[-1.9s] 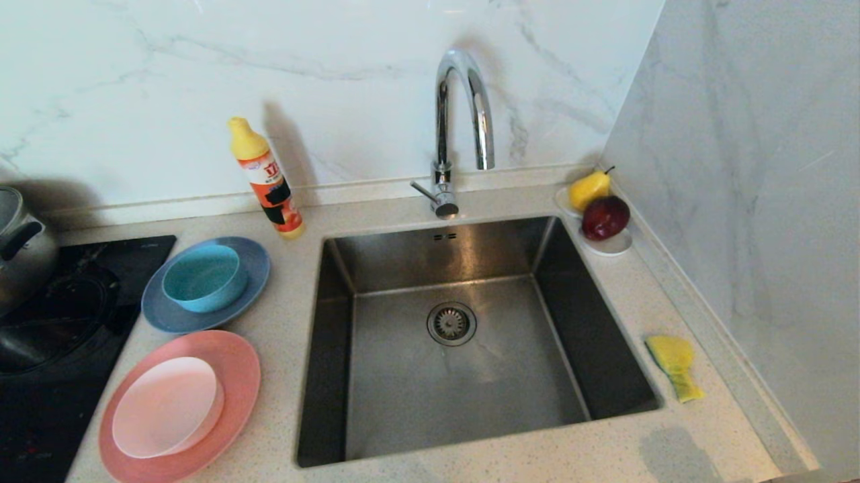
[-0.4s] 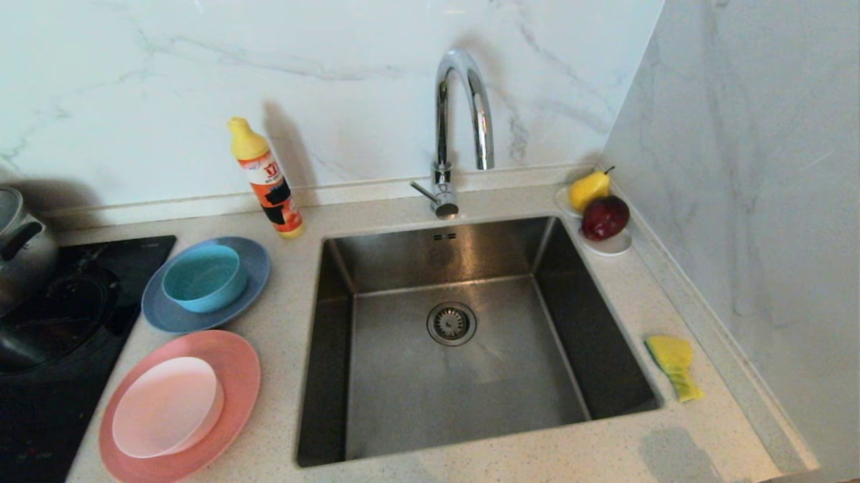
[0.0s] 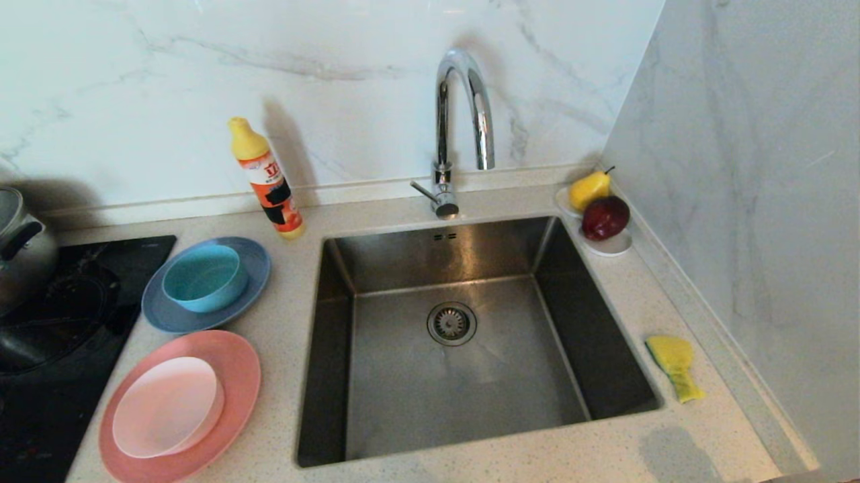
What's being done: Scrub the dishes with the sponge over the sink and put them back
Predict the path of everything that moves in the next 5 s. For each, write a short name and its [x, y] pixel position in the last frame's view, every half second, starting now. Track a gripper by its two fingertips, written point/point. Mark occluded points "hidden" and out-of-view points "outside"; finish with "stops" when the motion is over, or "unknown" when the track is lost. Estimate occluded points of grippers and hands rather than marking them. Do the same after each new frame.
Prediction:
robot's left gripper: outside [148, 269]/[149, 269] [195, 276]/[197, 276] [194, 274]/[236, 269] [205, 252]/[261, 244] [222, 240]/[279, 231] [232, 222]/[289, 212] [241, 213]/[296, 204] [248, 210]/[302, 202] [251, 205]/[304, 197] [254, 201]/[306, 193]

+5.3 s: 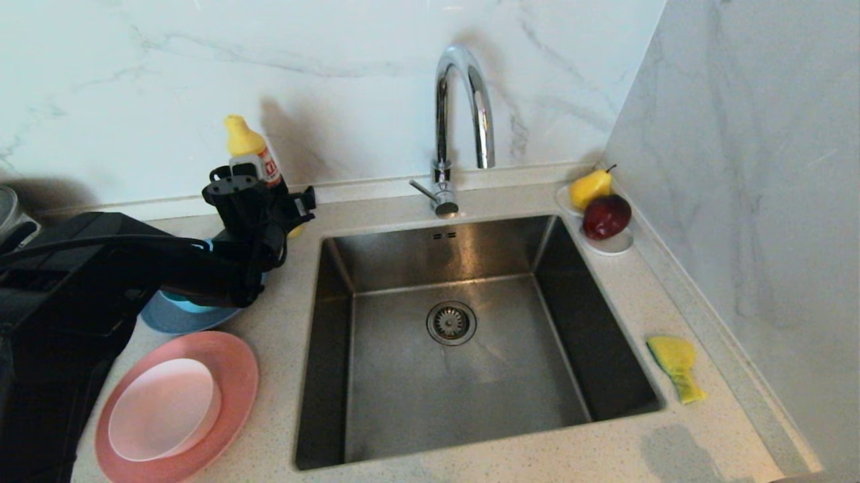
yellow and orange dish soap bottle: [267, 180] [267, 177] [269, 174] [274, 170] [267, 161] [224, 126] [141, 64] [53, 0] [148, 0] [291, 10] [435, 20]
robot's left gripper: [253, 197]/[306, 188] [255, 196]/[308, 188] [257, 197]/[309, 188] [271, 191]/[298, 186] [265, 181]/[290, 176] [239, 166]/[268, 161] [148, 108]/[191, 103] [61, 9]/[125, 18] [167, 9]/[226, 41] [336, 27]/[387, 63] [447, 4]/[498, 43]

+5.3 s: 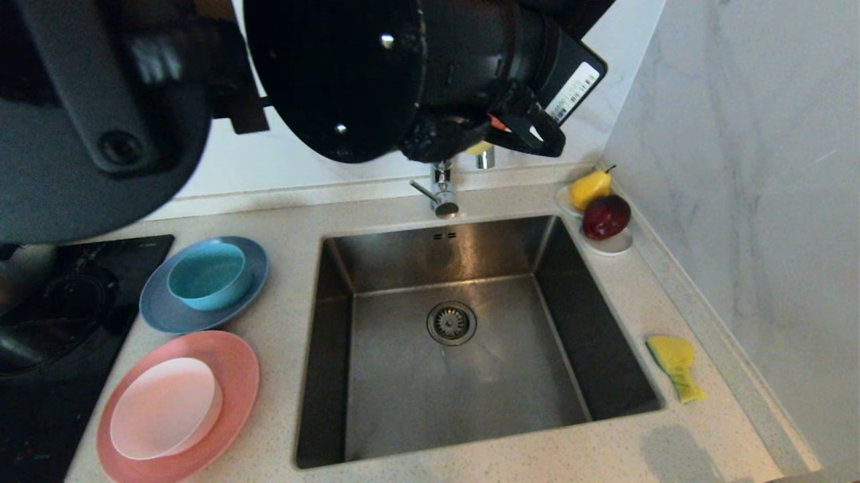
yellow and orange dish soap bottle: [531, 27] [643, 86] [667, 178] [678, 264] [648, 314] [633, 340] [625, 352] [618, 363] [613, 372] stops
robot's left gripper: [508, 23]/[558, 65] [582, 84]/[625, 129] [600, 180]/[628, 222] [599, 247]/[616, 286] [579, 287]/[590, 323] [572, 311]/[578, 346] [567, 324]/[569, 357] [558, 330]/[557, 362] [554, 333]/[550, 364] stops

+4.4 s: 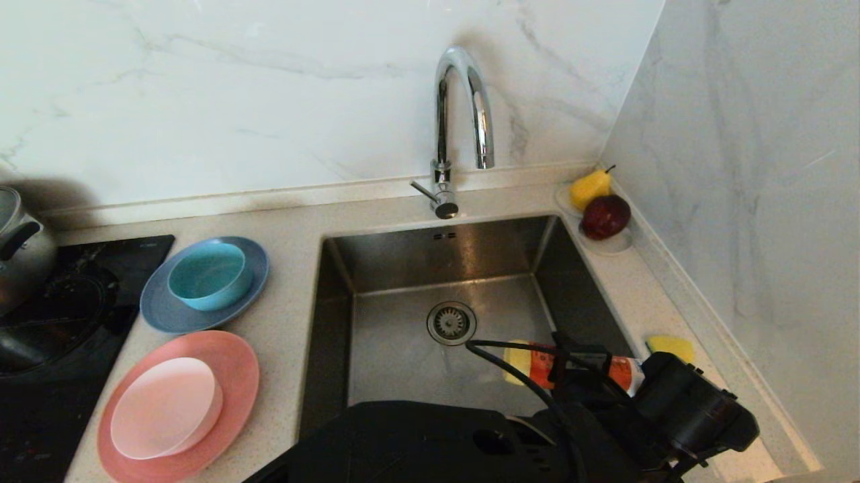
yellow and orange dish soap bottle: [611, 373] [609, 374] [606, 376] [604, 371] [600, 359] [599, 356] [598, 347] [599, 338] stops
robot's left gripper: [555, 334]/[550, 365] [556, 335]/[550, 366] [553, 337]/[546, 367] [556, 327]/[552, 356] [551, 320]/[546, 348] [553, 317]/[546, 344] [552, 311]/[546, 338] [548, 300]/[543, 327] [545, 296]/[538, 323] [546, 296]/[540, 323] [552, 296]/[547, 323]

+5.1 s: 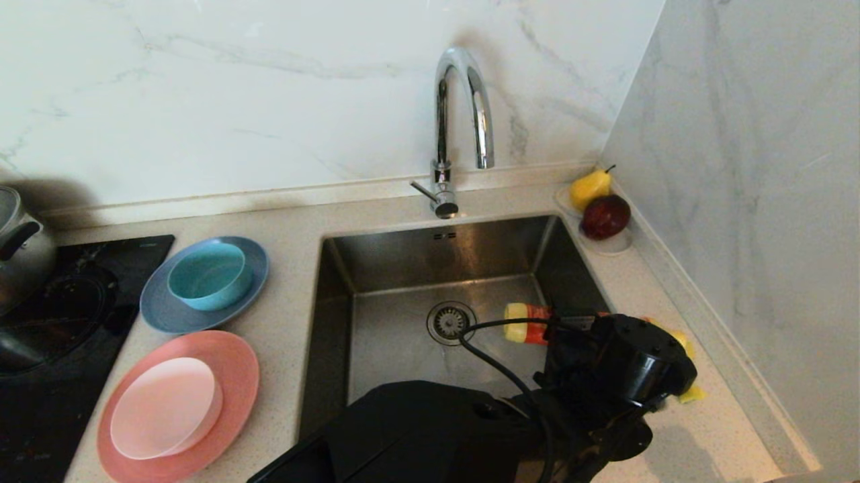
yellow and orange dish soap bottle: [603, 334] [624, 270] [692, 138] [619, 34] hidden hidden hidden [204, 87] [231, 122] [255, 156] [262, 167]
robot's left gripper: [552, 294]/[548, 321] [562, 246]/[570, 275] [585, 155]/[618, 185] [570, 62]/[623, 87] outside outside [138, 22]/[190, 16] [186, 124]/[225, 115] [225, 169]/[257, 159] [246, 193]/[274, 183] [250, 200]/[275, 190]

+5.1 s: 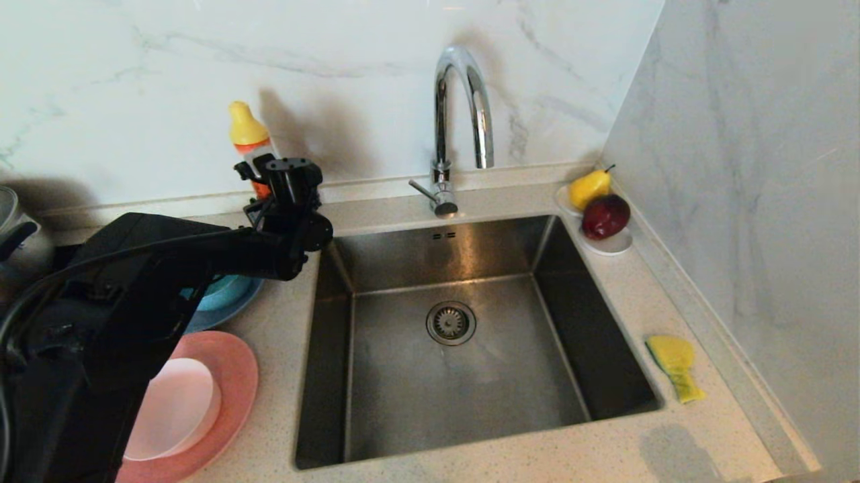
robot's left gripper: [251, 200]/[276, 189] [246, 198]/[270, 187] [244, 202]/[268, 191] [246, 206]/[270, 194] [241, 209]/[275, 193] [229, 201]/[274, 180] [196, 169]/[251, 144] [133, 118]/[205, 88] [42, 34]/[89, 23] [21, 182]/[22, 182] [14, 480]/[15, 480]

